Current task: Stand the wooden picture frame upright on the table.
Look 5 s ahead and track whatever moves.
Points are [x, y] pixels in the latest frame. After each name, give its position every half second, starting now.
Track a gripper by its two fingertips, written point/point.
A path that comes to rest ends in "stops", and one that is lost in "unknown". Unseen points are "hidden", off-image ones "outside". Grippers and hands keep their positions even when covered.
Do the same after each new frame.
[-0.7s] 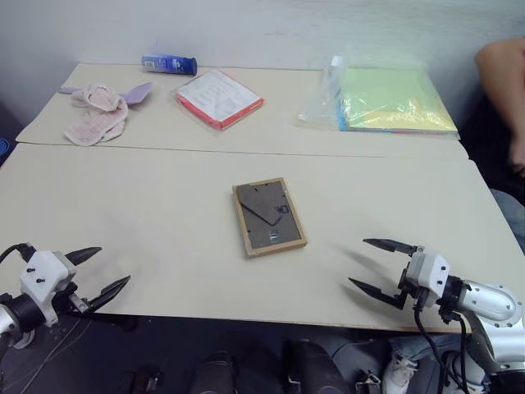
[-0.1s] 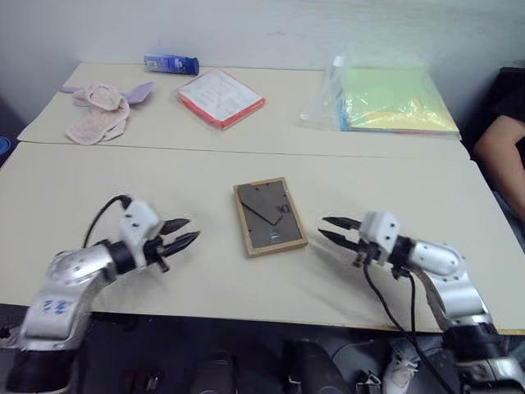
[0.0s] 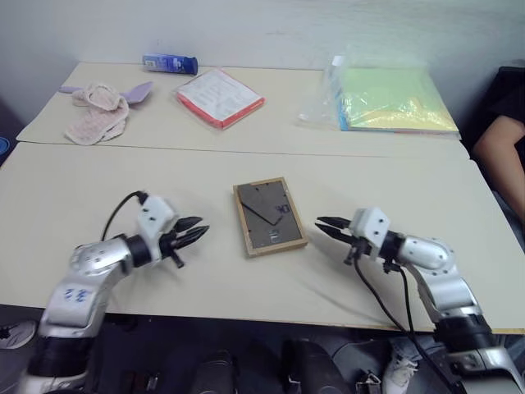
wooden picture frame: [269, 217] [266, 219] [266, 220] [269, 219] [267, 214] [263, 205] [264, 208] [266, 212] [266, 215] [270, 212] [275, 200]
left gripper: [203, 218]/[210, 227] [217, 222]/[222, 228] [230, 230]/[231, 233] [249, 234]/[245, 236] [263, 229]/[259, 233] [257, 229]/[253, 233] [256, 232]/[252, 236] [256, 232]/[252, 236] [255, 229]/[251, 235] [234, 223]/[227, 230] [189, 207]/[183, 220]
right gripper: [317, 218]/[314, 223] [303, 228]/[302, 232] [297, 236]/[297, 239] [299, 238]/[299, 240] [297, 232]/[295, 239] [286, 200]/[276, 222] [279, 193]/[269, 228] [287, 200]/[282, 240] [294, 200]/[294, 237] [288, 197]/[288, 217] [291, 198]/[291, 214]

